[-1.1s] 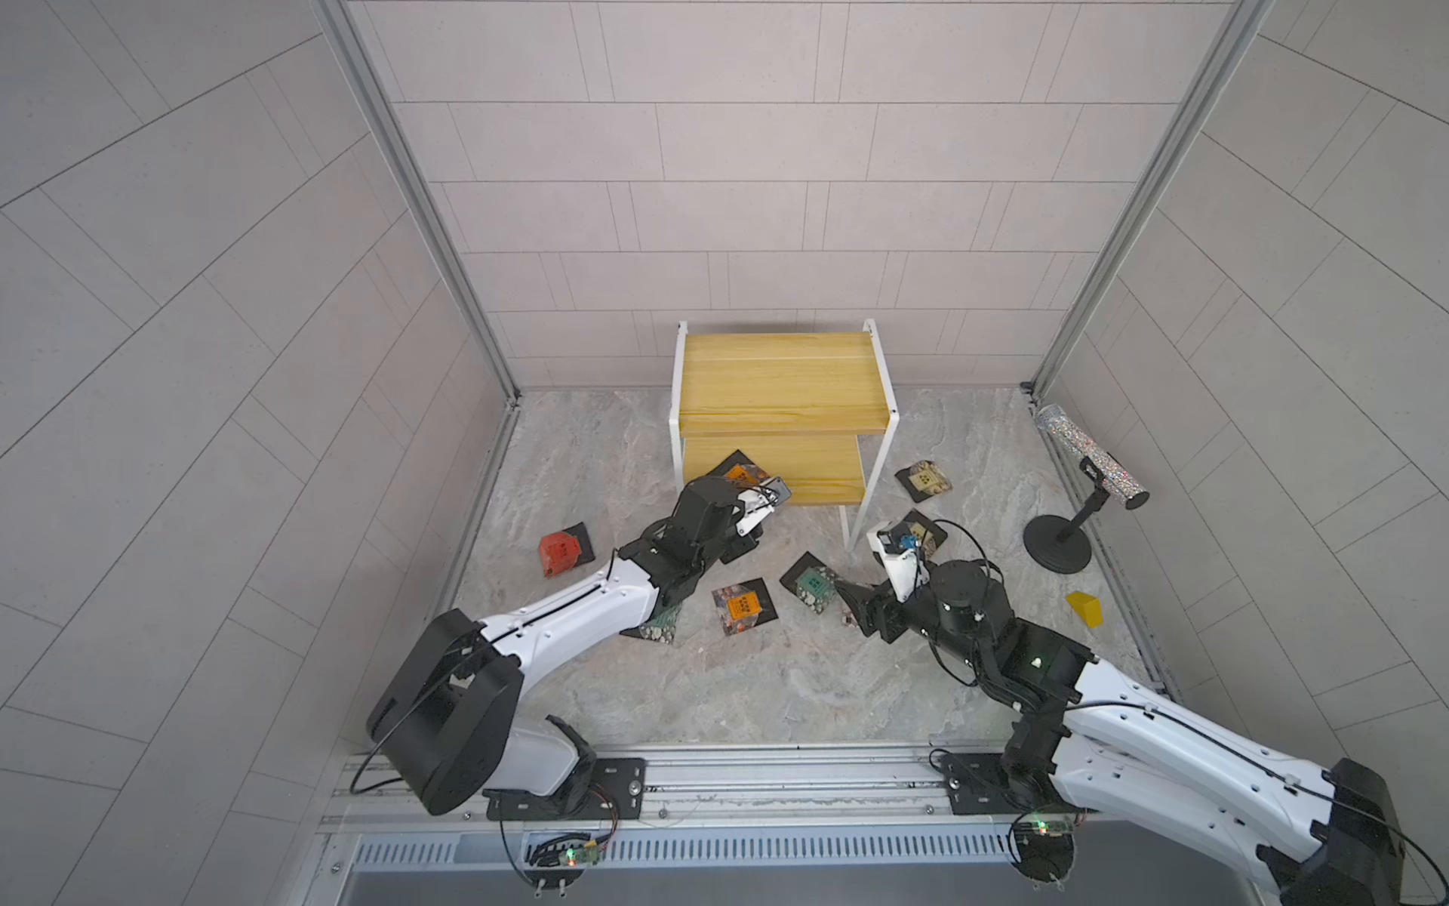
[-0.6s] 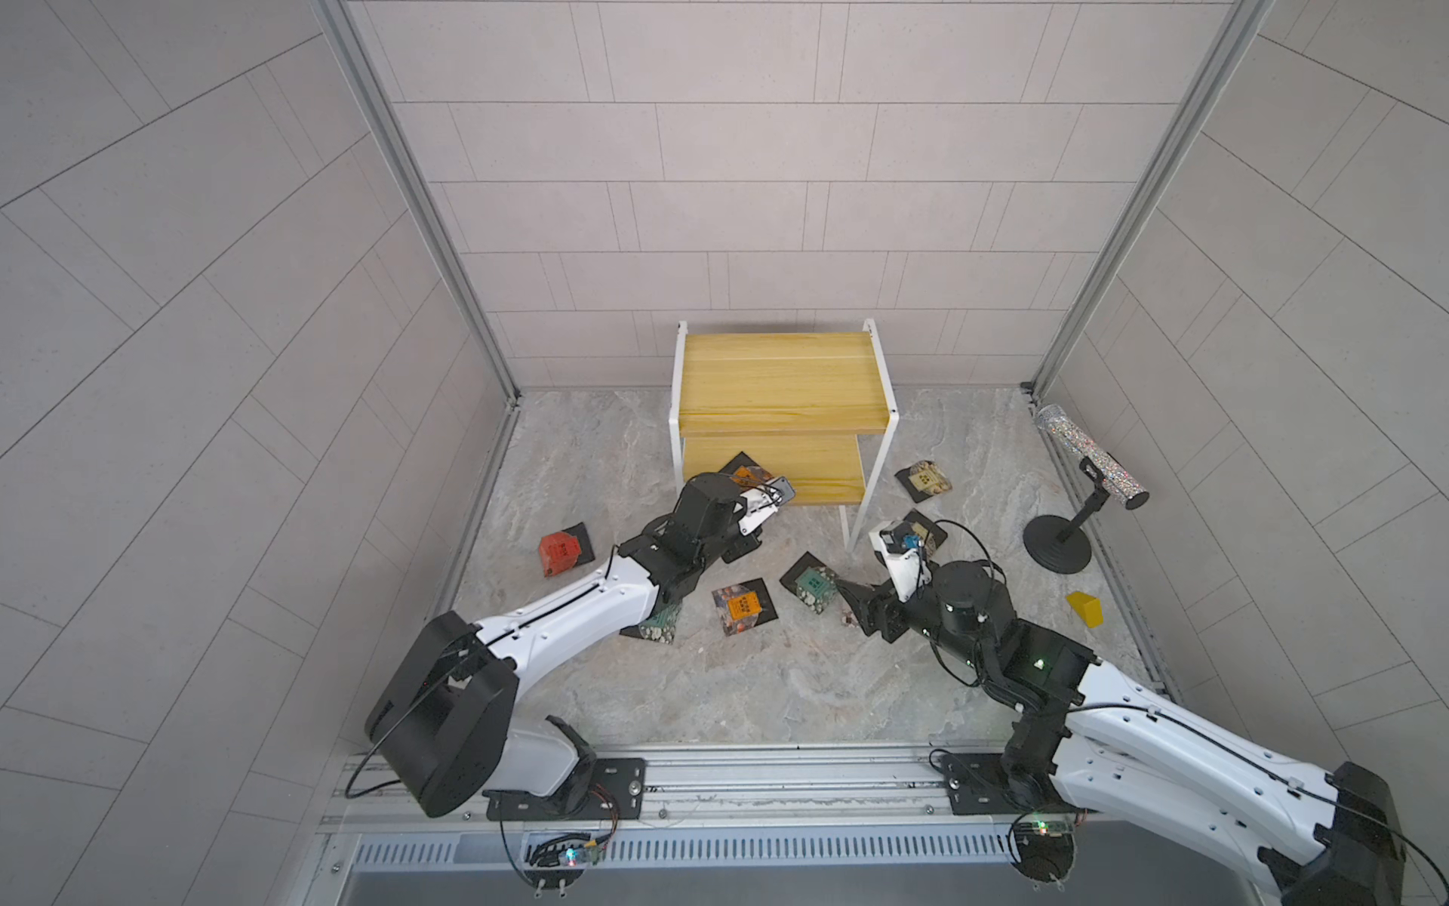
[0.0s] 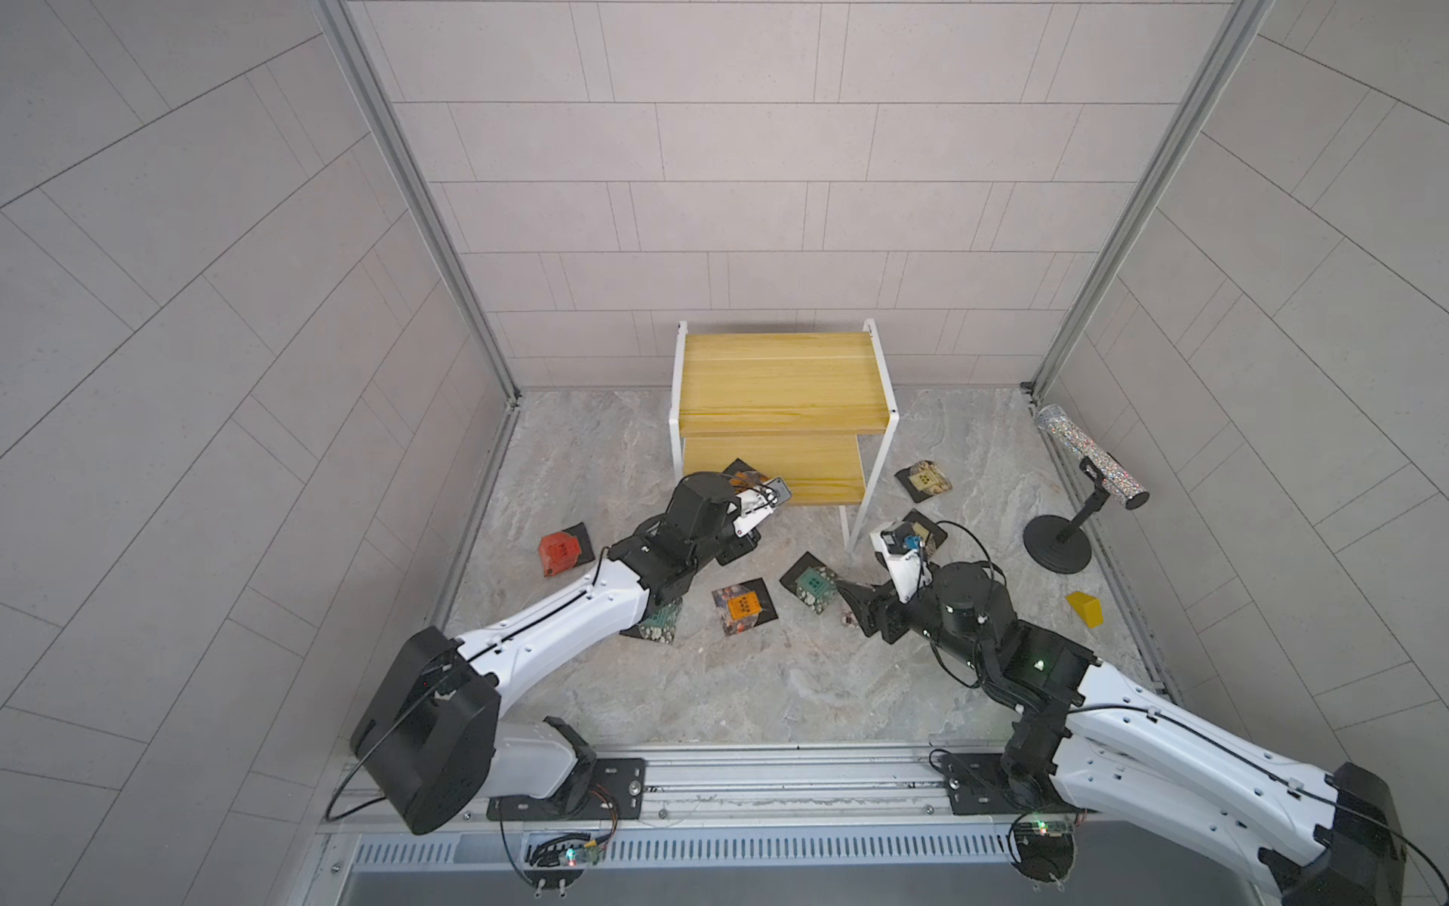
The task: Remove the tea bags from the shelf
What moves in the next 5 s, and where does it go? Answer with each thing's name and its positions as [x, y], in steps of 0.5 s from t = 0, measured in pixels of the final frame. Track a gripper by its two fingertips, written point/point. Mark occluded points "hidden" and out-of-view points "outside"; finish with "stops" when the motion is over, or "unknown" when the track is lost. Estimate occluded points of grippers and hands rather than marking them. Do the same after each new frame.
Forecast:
left gripper: [745, 494]/[752, 498] [733, 511]/[740, 515] [711, 537]/[718, 541] [676, 564]/[683, 569] [629, 559]/[635, 563] [616, 523]/[623, 526] [626, 508]/[633, 511] [632, 514]/[638, 518] [631, 515]/[645, 525] [630, 508]/[655, 527] [629, 502]/[654, 523]

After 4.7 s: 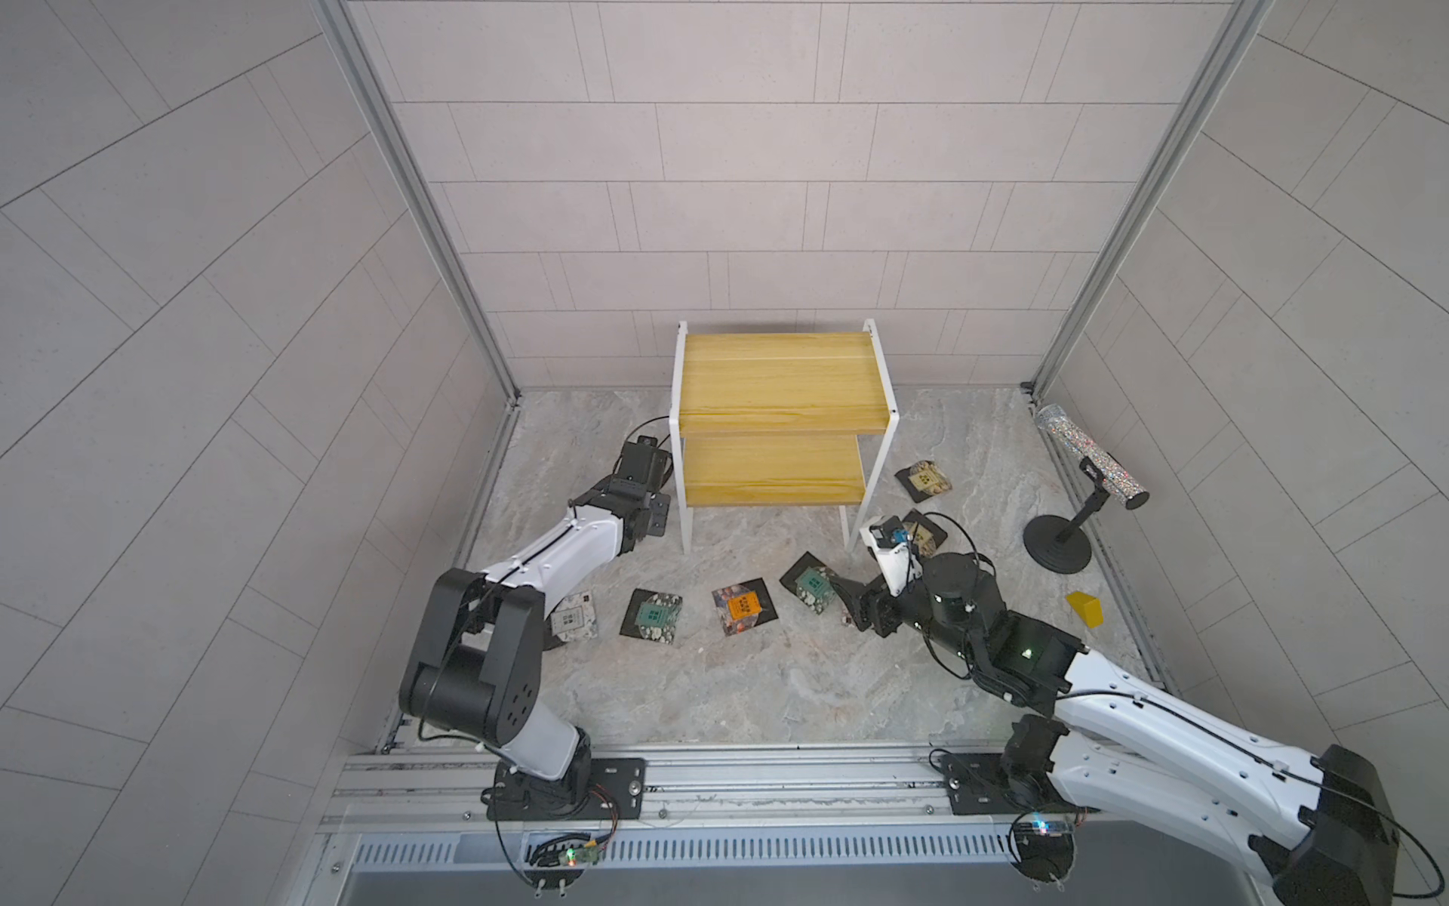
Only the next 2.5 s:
left gripper: [629, 505]/[659, 525] [629, 499]/[651, 522] [633, 495]/[643, 530] [610, 485]/[623, 523] [597, 492]/[609, 530] [591, 501]/[602, 538]
right gripper: [826, 580]/[833, 575] [826, 580]/[833, 575] [846, 540]/[851, 534] [922, 481]/[926, 471] [946, 498]/[951, 487] [947, 528]/[952, 517]

